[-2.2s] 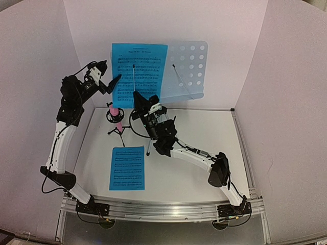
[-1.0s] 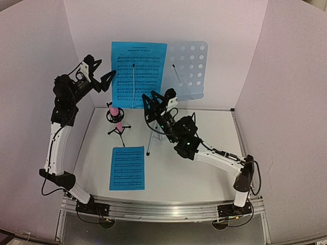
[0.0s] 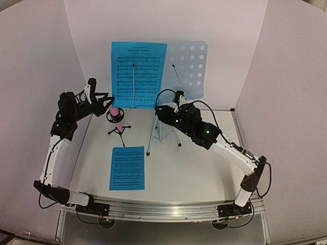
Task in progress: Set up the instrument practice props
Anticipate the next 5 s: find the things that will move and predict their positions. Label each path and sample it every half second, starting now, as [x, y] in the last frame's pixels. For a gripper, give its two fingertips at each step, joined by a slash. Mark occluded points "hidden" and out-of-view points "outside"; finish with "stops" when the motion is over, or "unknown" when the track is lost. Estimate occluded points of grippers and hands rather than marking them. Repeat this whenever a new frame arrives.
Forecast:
left gripper: [114, 98]/[109, 93] [116, 97]/[112, 94] [117, 98]/[116, 97] [117, 99]/[116, 97] [117, 98]/[117, 97] [118, 97]/[118, 96] [119, 97]/[118, 96] [119, 96]/[118, 95] [119, 96]/[119, 95] [120, 97]/[114, 93] [110, 103]/[100, 93]
right gripper: [156, 111]/[157, 107] [156, 110]/[157, 107] [156, 107]/[157, 105] [156, 106]/[157, 104] [158, 103]/[159, 101] [159, 100]/[160, 97] [159, 100]/[160, 97] [159, 100]/[160, 98] [159, 101]/[160, 99] [158, 103]/[159, 98] [158, 110]/[154, 101]

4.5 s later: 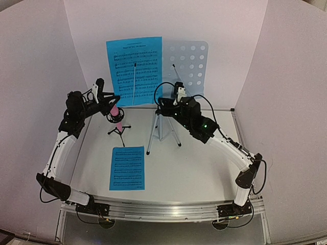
blue sheet music without title: [127, 168] [127, 168] [127, 168] [127, 168] [128, 168] [129, 166] [129, 166] [129, 166] [130, 166] [132, 168] [143, 176]
left gripper: [120, 97]/[114, 93] [110, 103]/[100, 93] [106, 140]/[96, 124] [107, 176]/[103, 157] [110, 184]/[111, 166] [114, 180]/[115, 164] [114, 181]/[115, 165] [114, 181]/[117, 167] [114, 181]/[117, 166] [114, 181]/[116, 163] [116, 172]/[111, 157]
right gripper: [158, 103]/[159, 98] [158, 110]/[154, 101] [150, 142]/[152, 133] [144, 166]/[147, 157] [140, 168]/[143, 160] [135, 164]/[141, 160] [135, 164]/[141, 161] [137, 162]/[141, 159] [140, 163]/[142, 161] [143, 166]/[144, 164] [144, 171]/[145, 170]

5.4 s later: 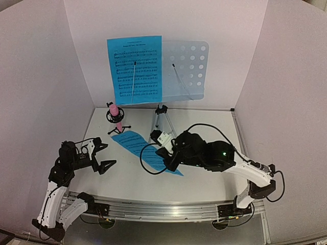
blue sheet music without title: [147, 152] [146, 137] [147, 125] [152, 120] [153, 113] [152, 113] [153, 114] [153, 106] [154, 95] [153, 91] [157, 94]
left gripper: [116, 161]/[108, 145] [127, 147]/[123, 139] [136, 134]/[134, 132] [137, 125]/[136, 123] [136, 117]/[136, 115] [136, 123]/[135, 122] [135, 127]/[134, 125] [136, 119]/[136, 117] [139, 107]/[139, 105] [138, 95]/[137, 93] [138, 96]/[137, 94]
right gripper: [155, 152]/[156, 151] [162, 137]/[163, 136] [168, 123]/[169, 121] [173, 111]/[174, 110] [173, 108]/[174, 106] [166, 112]/[176, 102] [167, 108]/[171, 103] [171, 98]/[172, 96] [175, 87]/[176, 85] [178, 81]/[179, 79] [181, 75]/[182, 73]

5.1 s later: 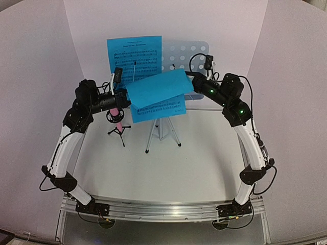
blue sheet music without title: [158, 95] [160, 97] [162, 94] [156, 91] [146, 89] [144, 85] [144, 82] [144, 81] [151, 78] [159, 76] [161, 76]
left gripper: [138, 96]/[137, 95] [141, 96]/[140, 95] [148, 102]/[148, 101] [148, 101]/[147, 99] [145, 97]/[144, 96] [144, 98]/[143, 96] [144, 98]/[144, 96] [145, 98]/[144, 97] [148, 97]/[147, 96] [153, 94]/[152, 93] [156, 92]/[155, 91]
right gripper: [182, 74]/[183, 72] [184, 74]/[185, 72] [182, 72]/[183, 70] [181, 75]/[183, 73] [181, 80]/[183, 78] [179, 79]/[186, 77] [177, 81]/[182, 79] [177, 81]/[180, 79] [177, 81]/[179, 79] [178, 81]/[180, 80] [180, 82]/[182, 80]

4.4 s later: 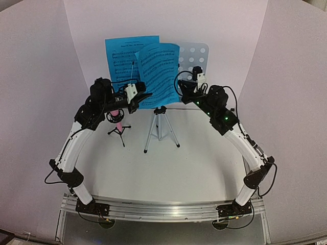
blue sheet music without title: [158, 76] [160, 76] [162, 76] [162, 76] [161, 76] [165, 73] [169, 72] [175, 71] [178, 72] stops
left gripper: [152, 94]/[152, 93] [155, 92]/[154, 91] [157, 90]/[157, 89] [155, 88]/[155, 87] [154, 87]/[153, 86] [153, 84]/[153, 83] [159, 82]/[159, 81] [165, 83]/[164, 82] [168, 83]/[168, 82] [171, 84]/[171, 83] [171, 83]/[171, 82]

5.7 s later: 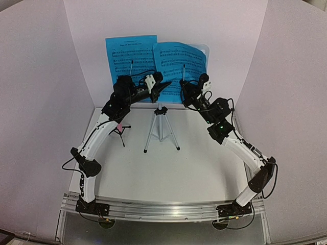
left gripper: [172, 82]/[171, 81] [172, 81]/[171, 80] [172, 82]/[172, 81] [173, 82]/[172, 81] [173, 82]/[173, 81] [174, 84]/[174, 83] [174, 87]/[172, 85] [167, 86]/[158, 76] [164, 90]/[154, 78] [150, 97]/[142, 81] [146, 101]/[137, 87]
right gripper: [180, 81]/[182, 80] [180, 81]/[182, 80] [180, 81]/[182, 80] [181, 81]/[183, 79] [181, 81]/[183, 79] [180, 81]/[184, 79] [180, 81]/[185, 79] [187, 79]/[197, 75] [209, 65]/[219, 62] [203, 64]/[211, 60] [200, 60]/[208, 56]

